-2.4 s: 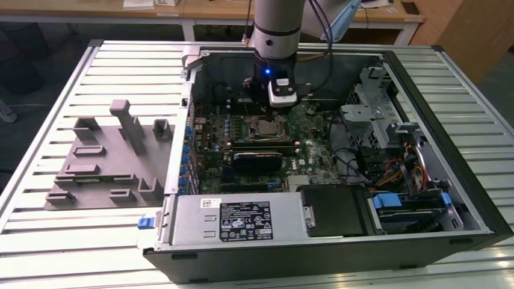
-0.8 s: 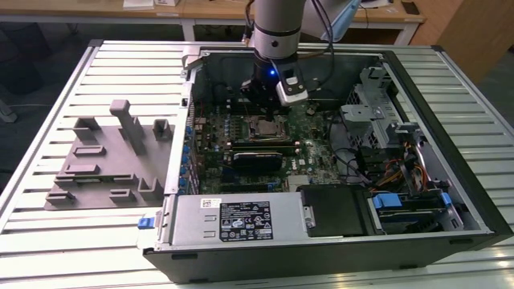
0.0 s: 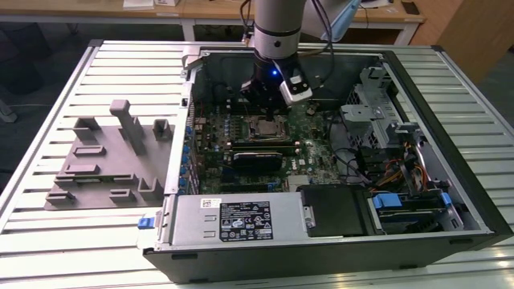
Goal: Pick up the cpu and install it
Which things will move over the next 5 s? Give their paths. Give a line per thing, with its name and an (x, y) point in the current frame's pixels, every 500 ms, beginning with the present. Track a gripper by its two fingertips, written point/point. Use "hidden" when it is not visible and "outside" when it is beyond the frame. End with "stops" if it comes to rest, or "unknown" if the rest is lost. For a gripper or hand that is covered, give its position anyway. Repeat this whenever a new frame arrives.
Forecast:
gripper: (269, 119)/(269, 119) (269, 119)/(269, 119) (269, 120)/(269, 120) (269, 121)/(269, 121) (268, 122)/(267, 122) (265, 122)/(264, 122) (263, 123)/(263, 123) (260, 124)/(260, 124) stops

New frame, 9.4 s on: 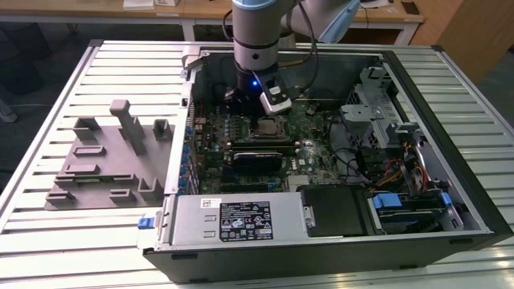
gripper: (254, 126)/(254, 126) (255, 126)/(255, 126) (256, 126)/(256, 126) (257, 126)/(256, 126) (257, 124)/(256, 124) (257, 122)/(256, 122) (257, 119)/(257, 119) (257, 118)/(257, 118) (259, 118)/(258, 118) (264, 118)/(264, 118) (269, 118)/(269, 118)

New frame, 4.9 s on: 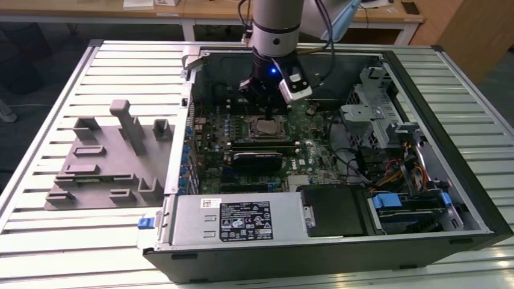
gripper: (268, 118)/(268, 118) (269, 117)/(269, 117) (270, 115)/(269, 115) (270, 114)/(269, 114) (270, 114)/(269, 114) (270, 114)/(269, 114) (267, 114)/(267, 114) (264, 114)/(264, 114) (259, 114)/(259, 114) (256, 114)/(255, 114) (251, 114)/(251, 114)

